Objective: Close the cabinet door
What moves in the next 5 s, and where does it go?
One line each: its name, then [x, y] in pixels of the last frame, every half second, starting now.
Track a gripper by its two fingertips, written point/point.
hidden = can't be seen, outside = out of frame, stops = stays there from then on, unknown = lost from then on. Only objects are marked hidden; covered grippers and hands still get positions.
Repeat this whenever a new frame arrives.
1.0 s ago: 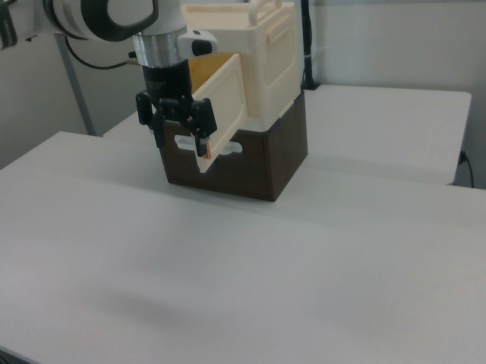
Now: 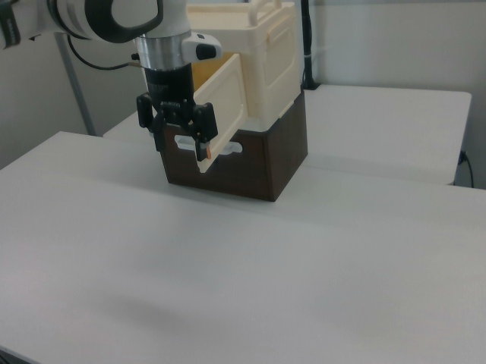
cream cabinet door with orange handle: [220, 108] [220, 108] [221, 107] [222, 107] [215, 101] [202, 93] [198, 89] [199, 87] [201, 85] [202, 83] [204, 81]
gripper: [201, 159]/[164, 150] [192, 160]/[171, 156] [197, 145]/[194, 144] [215, 126]/[211, 127] [204, 116]/[196, 117] [175, 108]/[166, 110] [159, 98]/[152, 99] [159, 93]/[154, 93] [164, 81]/[161, 81] [172, 69]/[169, 69] [179, 63]/[176, 63]

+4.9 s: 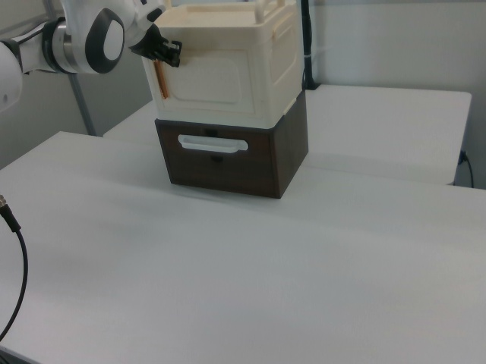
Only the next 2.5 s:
gripper: [179, 64]/[176, 64] [179, 65]/[177, 65] [169, 98]/[166, 98] [169, 128]/[164, 127] [171, 147]/[137, 138] [180, 147]/[148, 136]

